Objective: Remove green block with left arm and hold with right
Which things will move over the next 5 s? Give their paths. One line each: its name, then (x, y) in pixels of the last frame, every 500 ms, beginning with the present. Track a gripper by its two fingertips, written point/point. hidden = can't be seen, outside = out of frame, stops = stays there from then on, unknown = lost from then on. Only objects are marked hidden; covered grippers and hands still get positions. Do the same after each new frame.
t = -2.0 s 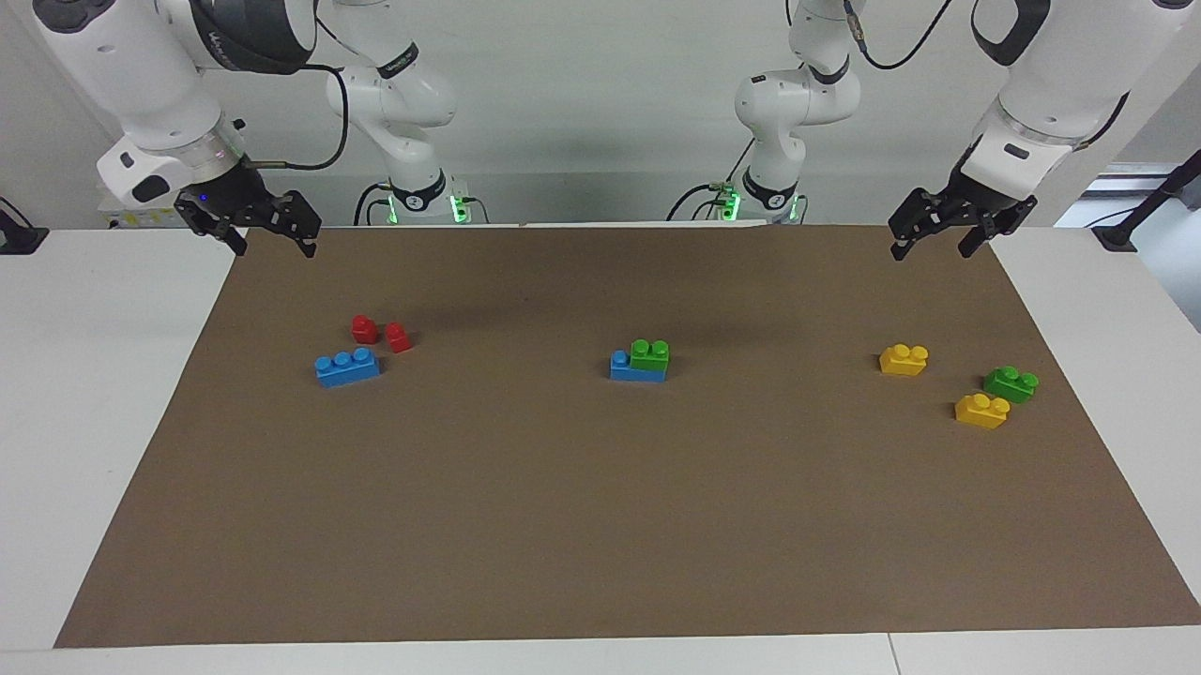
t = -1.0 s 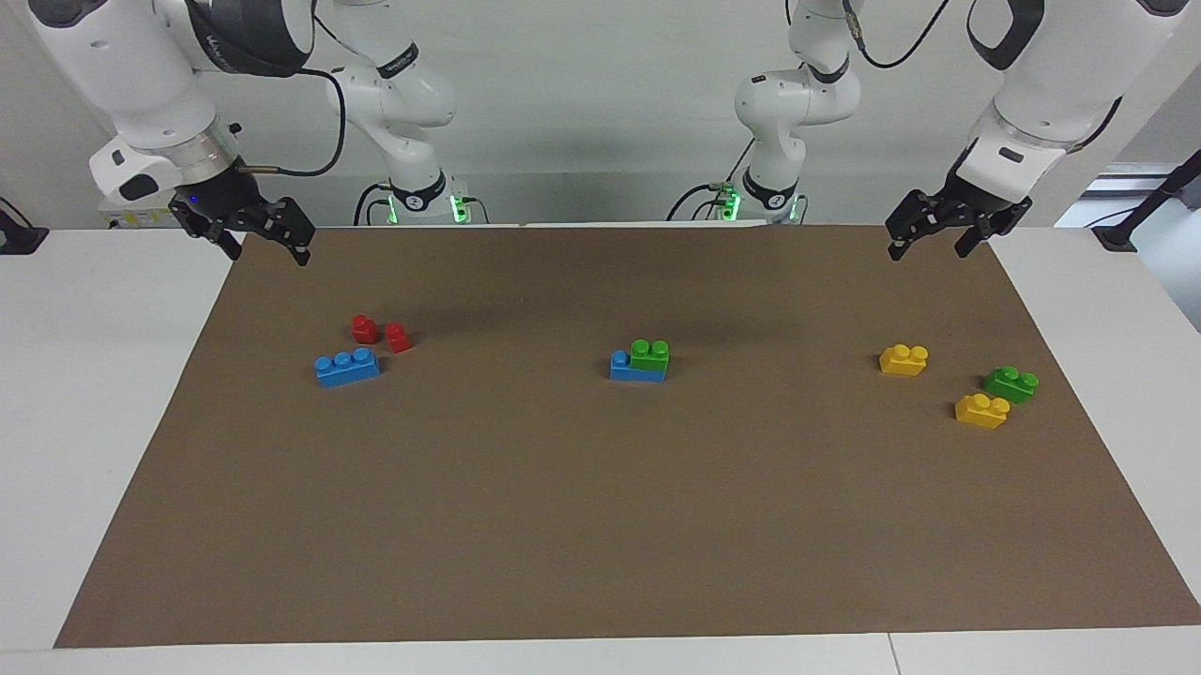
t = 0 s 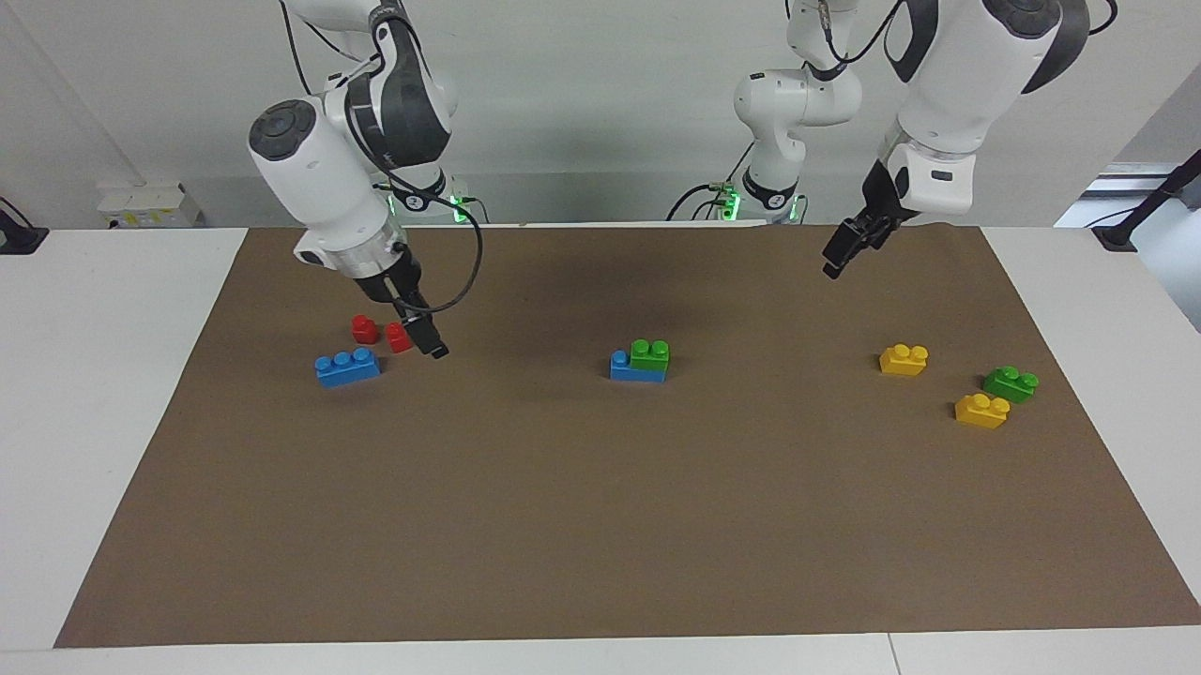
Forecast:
robot's left gripper: (835, 274)/(873, 246) (765, 291)/(779, 254) (715, 316)/(714, 275) (701, 348)/(693, 304) (686, 365)/(676, 321) (658, 369)/(650, 326) stops
robot's right gripper: (425, 313)/(442, 354) (528, 313)/(529, 355) (567, 316)/(566, 357) (574, 319)/(582, 359) (586, 334)/(594, 375) (596, 353)/(604, 393) (613, 354)/(619, 394) (624, 354)/(628, 394) (622, 355)/(626, 396) (620, 356)/(623, 397) (626, 370)/(627, 388)

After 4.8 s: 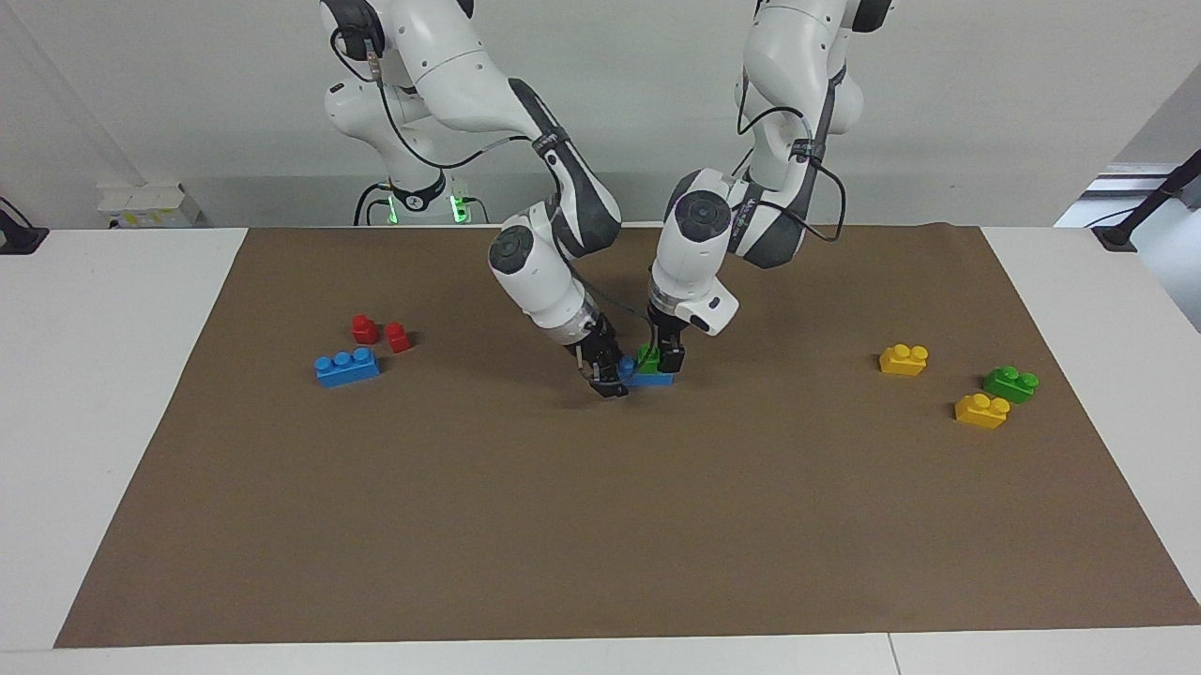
green block: (655, 358) (657, 360) (659, 362) (660, 362) (688, 351) (757, 349) (827, 356) (892, 366) (906, 389) (907, 411) (905, 426)
long blue block: (646, 373) (649, 375) (651, 377) (651, 377) (650, 378) (622, 382) (503, 376) (380, 369) (382, 386) (390, 399) (394, 403)
robot's left gripper: (663, 371)/(655, 328) (664, 373)/(655, 331) (664, 374)/(659, 355) (665, 374)/(661, 358) (690, 364)/(686, 348) (762, 358)/(757, 341) (855, 370)/(852, 353) (901, 378)/(903, 363) (912, 403)/(916, 389) (912, 421)/(916, 407) (910, 435)/(913, 420)
robot's right gripper: (622, 363)/(625, 394) (626, 372)/(626, 387) (628, 370)/(627, 386) (628, 370)/(628, 386) (627, 372)/(626, 388) (603, 377)/(602, 394) (478, 370)/(477, 388) (354, 366)/(351, 384) (362, 385)/(361, 402) (369, 399)/(368, 416) (369, 393)/(368, 419)

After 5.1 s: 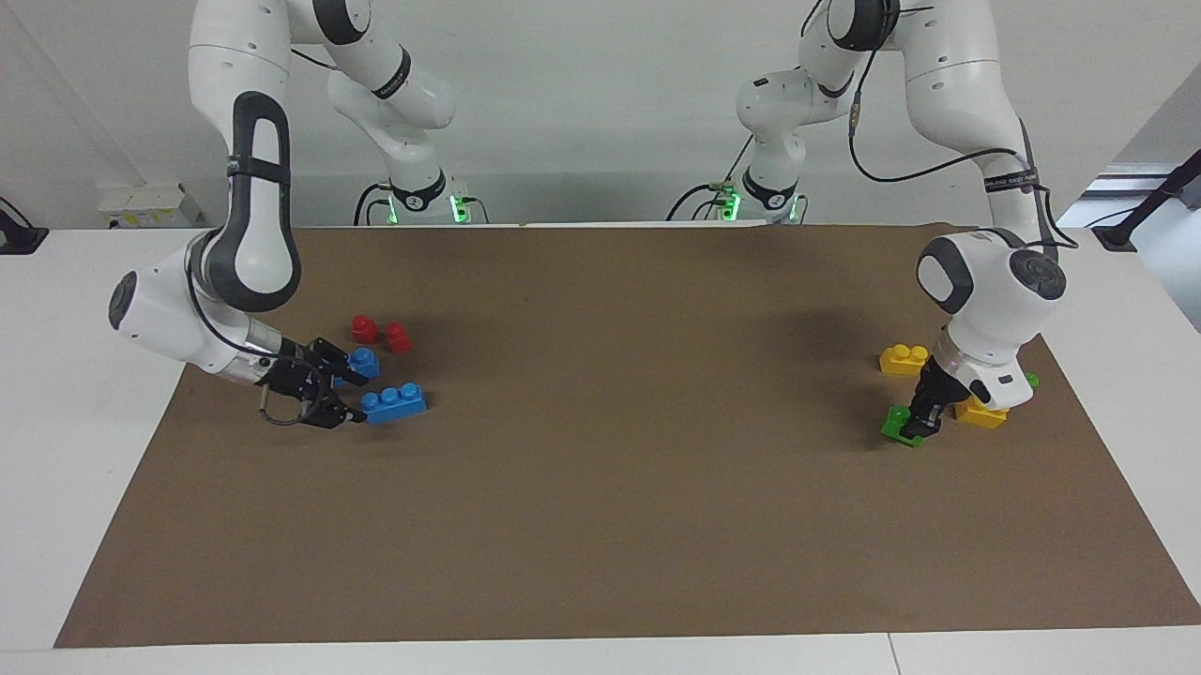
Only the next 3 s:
robot's left gripper: (910, 436)/(913, 422) (916, 443)/(919, 418) (924, 446)/(931, 407) (920, 414)/(942, 378) (910, 350)/(952, 325) (903, 275)/(960, 264) (905, 250)/(964, 244)
robot's right gripper: (366, 386)/(365, 418) (323, 320)/(348, 354) (263, 282)/(312, 300) (234, 284)/(296, 293) (245, 281)/(310, 286) stops

